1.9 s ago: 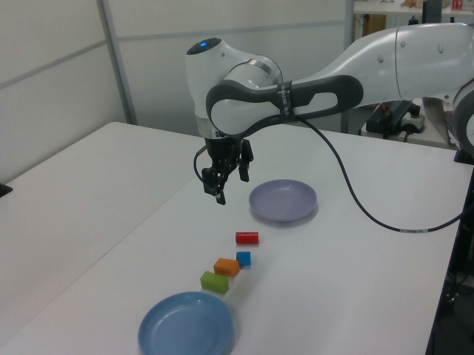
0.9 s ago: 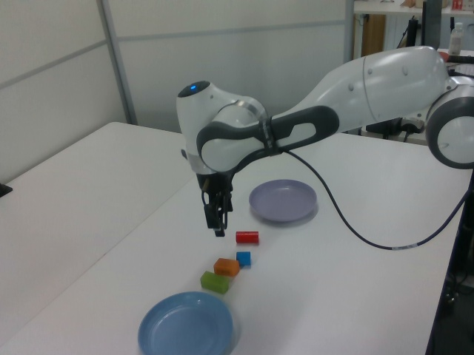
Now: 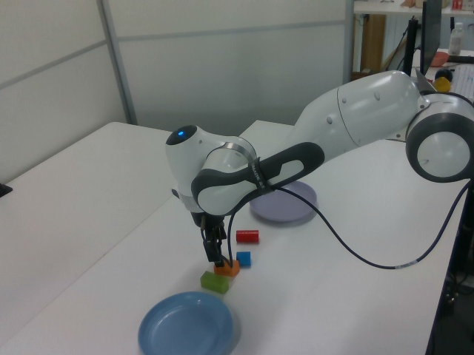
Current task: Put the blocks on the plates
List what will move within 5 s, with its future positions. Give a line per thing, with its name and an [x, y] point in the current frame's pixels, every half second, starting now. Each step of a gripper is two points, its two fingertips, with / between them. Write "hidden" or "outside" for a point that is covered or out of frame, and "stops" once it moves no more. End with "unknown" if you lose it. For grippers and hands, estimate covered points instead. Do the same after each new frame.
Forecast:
orange block: [227, 267] [227, 267] [226, 266] [214, 254] [201, 265] [198, 298] [199, 311] stops
gripper: [223, 239]/[221, 265] [224, 249]/[224, 275] [227, 258]/[226, 272] [223, 256]/[221, 265] [198, 260]/[196, 271] [198, 293]/[197, 305] [199, 306]/[196, 322] [195, 268]/[186, 300] [222, 237]/[205, 263] [224, 243]/[204, 269] [224, 252]/[202, 278]

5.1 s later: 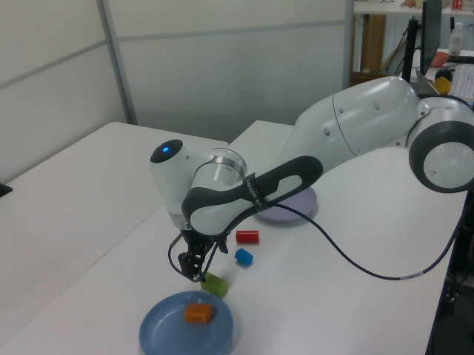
green block: [213, 285] [214, 285] [216, 284] [218, 286] [220, 286] [224, 281] [213, 262] [197, 279] [197, 313] [200, 328] [200, 328]
gripper: [224, 253]/[203, 279] [225, 257]/[205, 281] [224, 260]/[208, 280] [227, 258]/[207, 285] [227, 262]/[209, 288] [225, 275]/[218, 285] [214, 257]/[206, 266] [193, 274]/[186, 285] [194, 308]/[188, 321] [194, 306]/[182, 330] [216, 234]/[193, 261]

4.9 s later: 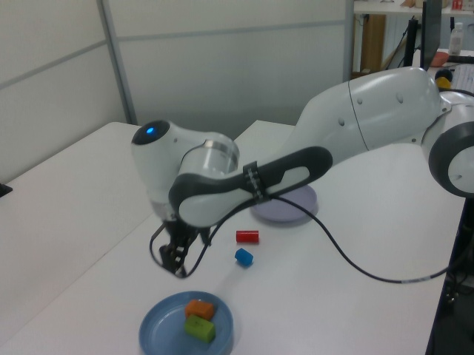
red cylinder block: [247, 237] [247, 237] [249, 236] [249, 236] [241, 219] [276, 178] [284, 193] [282, 193] [287, 192] stops
gripper: [206, 247]/[183, 275] [244, 225]/[221, 248] [257, 221]/[237, 242] [253, 232]/[243, 245] [243, 216]/[235, 224] [278, 175]/[270, 182] [289, 180]/[276, 194] [269, 181]/[250, 200] [246, 223]/[226, 247] [251, 247]/[232, 273] [247, 257]/[238, 269]

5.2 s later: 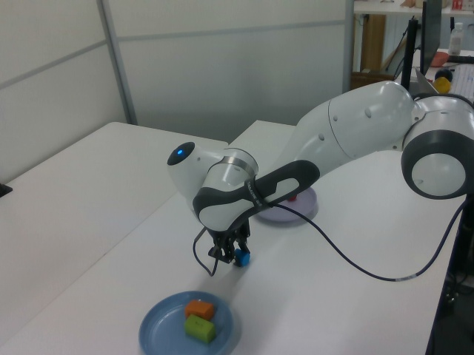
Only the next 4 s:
small blue block: [242, 257] [255, 203] [269, 197] [266, 205] stops
gripper: [246, 253]/[239, 264] [259, 202]/[251, 210] [276, 196]/[268, 204] [276, 181]/[258, 196] [259, 172]/[238, 190] [234, 186]/[213, 204] [228, 192]/[207, 211] [227, 193]/[206, 212] [224, 198]/[203, 218]

